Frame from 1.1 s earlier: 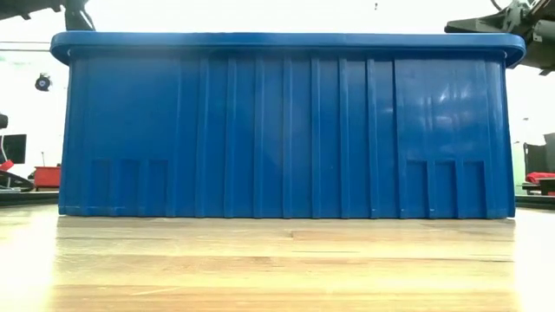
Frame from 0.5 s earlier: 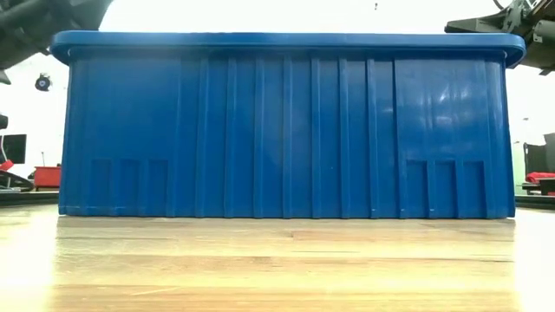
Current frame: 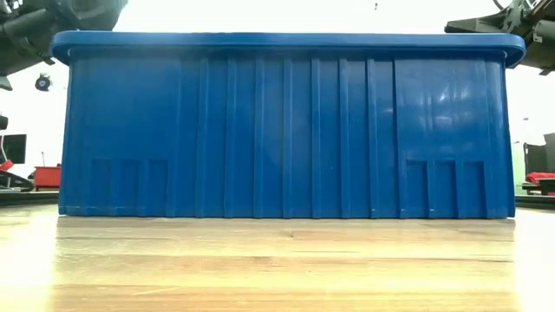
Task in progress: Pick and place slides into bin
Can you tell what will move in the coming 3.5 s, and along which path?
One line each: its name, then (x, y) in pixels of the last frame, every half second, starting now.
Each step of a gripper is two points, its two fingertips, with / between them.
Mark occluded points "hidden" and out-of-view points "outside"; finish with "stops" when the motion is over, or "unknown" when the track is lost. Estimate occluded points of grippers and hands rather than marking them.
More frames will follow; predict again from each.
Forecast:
left gripper: (127, 2)/(121, 0) (140, 24)/(135, 26) (141, 28)/(136, 29) (139, 28)/(134, 29) (140, 29)/(135, 30) (138, 25)/(134, 28) stops

